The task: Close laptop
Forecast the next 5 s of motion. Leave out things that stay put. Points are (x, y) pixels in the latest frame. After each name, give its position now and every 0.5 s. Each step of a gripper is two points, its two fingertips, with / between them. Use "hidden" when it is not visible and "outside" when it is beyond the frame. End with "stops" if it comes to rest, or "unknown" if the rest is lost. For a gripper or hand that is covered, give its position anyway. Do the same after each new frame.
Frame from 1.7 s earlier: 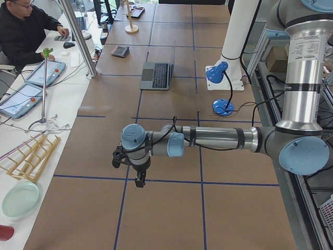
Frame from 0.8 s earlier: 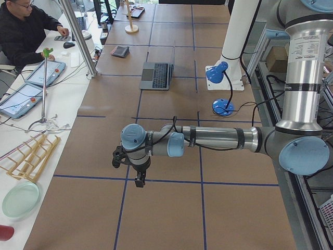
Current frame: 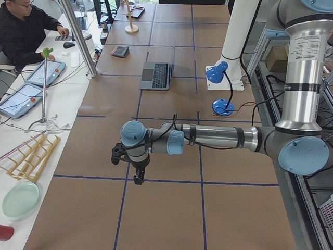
robot's left gripper: (142, 180)/(146, 162) (139, 163)/(145, 146) (151, 119)/(154, 104) (161, 79)/(162, 66) (174, 63)/(174, 56) (183, 58)/(183, 57) (189, 59)/(189, 59) (192, 62)/(192, 62) (189, 64)/(189, 64) (184, 65)/(184, 65) (176, 66)/(176, 66)
robot's right gripper: (172, 3)/outside (170, 2)/outside (169, 2)/outside (168, 3)/(168, 0) (164, 4)/(165, 1) (165, 16)/(165, 15) (174, 26)/(174, 26) (180, 42)/(180, 42) (183, 52)/(183, 52) (183, 55)/(183, 55) (178, 53)/(178, 53)

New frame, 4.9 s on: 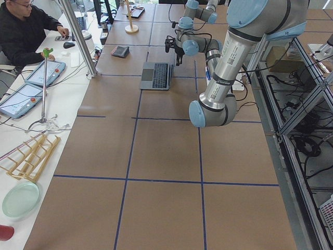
robot's left gripper: (178, 66)/(178, 66) (169, 66)/(169, 66) (164, 67)/(164, 67) (156, 72)/(156, 71) (152, 75)/(152, 75) (150, 77)/(150, 77) (149, 82)/(149, 82) (149, 83)/(149, 83) (147, 83)/(147, 79) (138, 87)/(137, 76) (131, 105)/(133, 92)
robot's right gripper: (179, 54)/(179, 54) (172, 53)/(172, 53) (163, 54)/(163, 54) (157, 56)/(157, 56) (154, 58)/(154, 58) (151, 60)/(151, 60) (148, 52)/(148, 52) (144, 45)/(147, 43) (143, 36)/(146, 34) (147, 26)/(150, 23) (159, 16)/(159, 11)

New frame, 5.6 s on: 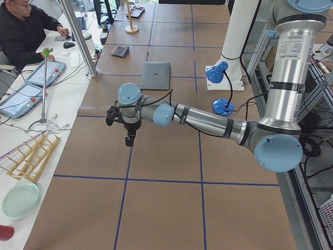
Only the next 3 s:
robot's left gripper: (132, 145)/(136, 129) (141, 167)/(145, 150) (145, 174)/(147, 156) (147, 179)/(150, 161) stops
robot's right gripper: (167, 3)/outside (171, 2)/outside (174, 3)/outside stops

